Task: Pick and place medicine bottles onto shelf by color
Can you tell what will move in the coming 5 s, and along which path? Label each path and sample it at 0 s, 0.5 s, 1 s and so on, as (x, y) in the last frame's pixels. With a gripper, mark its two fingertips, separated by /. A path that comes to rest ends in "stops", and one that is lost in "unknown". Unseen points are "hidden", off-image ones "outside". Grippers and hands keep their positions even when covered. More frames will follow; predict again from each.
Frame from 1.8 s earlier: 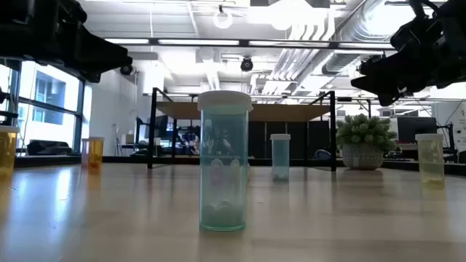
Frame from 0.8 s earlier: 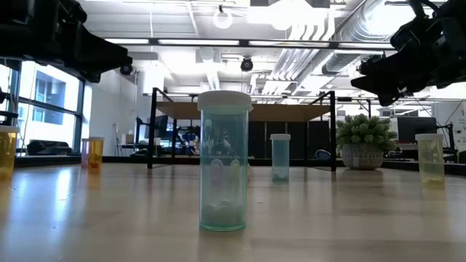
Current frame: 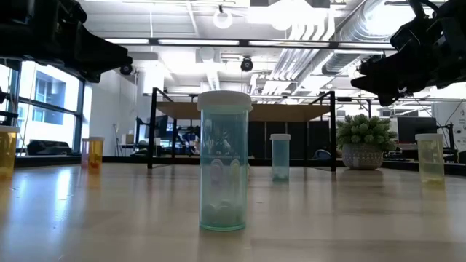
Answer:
robot's left gripper: (133, 61)/(130, 55) (133, 61)/(130, 55) (133, 61)/(130, 55) (133, 61)/(130, 55) (133, 61)/(130, 55) (133, 61)/(129, 54) (133, 61)/(129, 54) (131, 73)/(128, 64) (131, 74)/(128, 64) (131, 76)/(127, 67) (130, 77)/(127, 69)
robot's right gripper: (360, 73)/(351, 83) (360, 72)/(351, 83) (360, 72)/(351, 83) (360, 72)/(351, 83) (356, 74)/(349, 85) (356, 69)/(349, 82) (355, 27)/(347, 43) (327, 22)/(322, 38) (304, 52)/(294, 63) (292, 84)/(280, 90) (279, 111)/(268, 114)

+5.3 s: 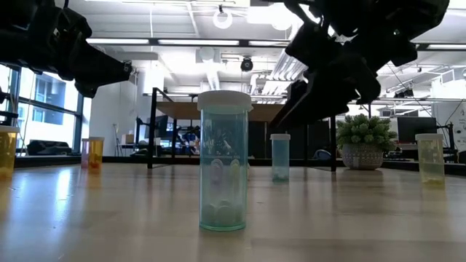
teal medicine bottle: (280, 157) (280, 157) (280, 157) (276, 130) (271, 102) (267, 74) (274, 83) (282, 92) (289, 100) stops
robot's left gripper: (130, 78)/(127, 70) (129, 80)/(126, 72) (129, 80)/(126, 72) (129, 80)/(126, 73) (129, 80)/(126, 72) (129, 81)/(126, 73) (128, 86)/(124, 78) stops
robot's right gripper: (279, 129)/(270, 129) (281, 145)/(273, 144) (280, 146)/(274, 145) (279, 146)/(275, 145) (271, 125)/(269, 126) (267, 61)/(269, 65) (284, 49)/(288, 51) (283, 79)/(287, 81) (283, 96)/(287, 97) stops

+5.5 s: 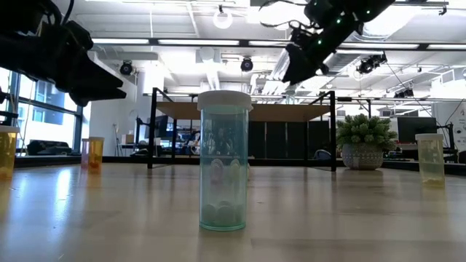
orange medicine bottle: (95, 154) (95, 154) (95, 154) (95, 154) (95, 154) (95, 154) (96, 154) (97, 154) (105, 130) (129, 78) (163, 47)
robot's left gripper: (127, 96)/(124, 87) (119, 85)/(120, 77) (104, 92)/(113, 83) (96, 116)/(108, 112) (93, 128)/(107, 128) (98, 139)/(112, 141) (95, 146)/(106, 148) (98, 146)/(104, 147) (98, 124)/(103, 125) (127, 71)/(133, 71) (160, 36)/(165, 36)
robot's right gripper: (282, 81)/(289, 83) (285, 53)/(292, 56) (286, 51)/(292, 54) (288, 56)/(294, 59) stops

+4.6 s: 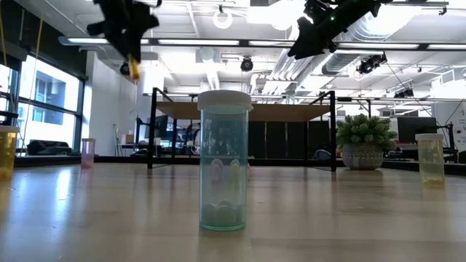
orange medicine bottle: (134, 67) (170, 41) (194, 79) (192, 93) (191, 100) stops
robot's left gripper: (132, 60)/(138, 60) (168, 38)/(173, 38) (190, 75)/(193, 75) (189, 89)/(193, 88) (187, 94)/(191, 93) stops

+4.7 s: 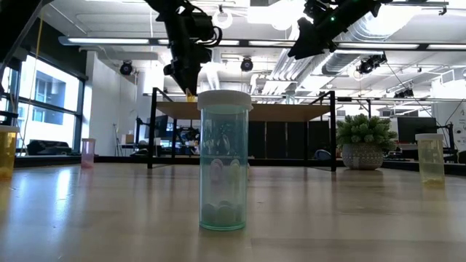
robot's left gripper: (187, 94)/(192, 93) (187, 94)/(191, 93) (186, 94)/(193, 93) (186, 77)/(192, 75) (185, 59)/(190, 54) (182, 54)/(185, 47) (184, 69)/(185, 59) (208, 49)/(207, 34) stops
robot's right gripper: (288, 57)/(294, 59) (288, 57)/(294, 59) (288, 57)/(294, 59) (288, 57)/(294, 59) (296, 43)/(301, 47) (312, 47)/(314, 54) (337, 53)/(336, 64) (384, 70)/(376, 81) (415, 63)/(406, 75) (430, 100)/(427, 106) (416, 110)/(433, 119)

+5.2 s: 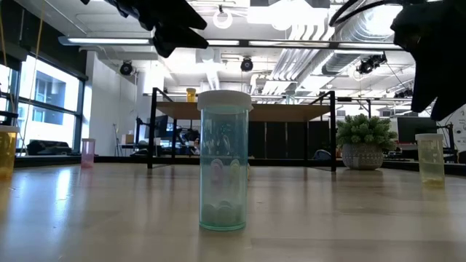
pale yellow medicine bottle: (430, 159) (430, 159) (415, 145) (400, 132) (322, 95) (276, 70) (269, 68) (264, 98) stops
robot's left gripper: (208, 46)/(207, 30) (208, 44)/(206, 28) (208, 44)/(206, 28) (208, 49)/(208, 35) (198, 64)/(202, 53) (188, 79)/(193, 71) stops
robot's right gripper: (417, 114)/(435, 121) (418, 140)/(437, 143) (422, 142)/(433, 144) (398, 119)/(407, 121) (303, 77)/(310, 81) (269, 55)/(274, 59) (267, 59)/(271, 61) (262, 89)/(265, 91) stops

